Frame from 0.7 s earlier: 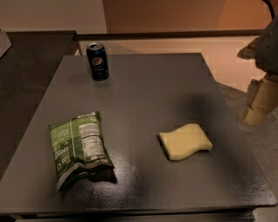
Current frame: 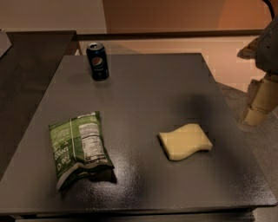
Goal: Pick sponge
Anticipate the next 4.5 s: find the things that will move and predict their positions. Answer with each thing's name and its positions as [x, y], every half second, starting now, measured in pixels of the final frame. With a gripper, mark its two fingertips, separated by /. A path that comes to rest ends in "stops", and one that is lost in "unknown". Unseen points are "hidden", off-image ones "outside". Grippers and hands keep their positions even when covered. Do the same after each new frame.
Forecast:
yellow sponge: [185, 142] [185, 142] [185, 142] [185, 142] [185, 142] [185, 142] [184, 140] [182, 127] [180, 110] [180, 94]
robot gripper: [239, 55]/[245, 128] [217, 69]/[230, 140] [196, 84]/[216, 152] [184, 101]/[208, 160] [178, 116]/[200, 166] [179, 126]/[193, 159] [178, 127]/[189, 154] [175, 113]/[187, 141] [174, 94]/[185, 126] [172, 77]/[185, 111]

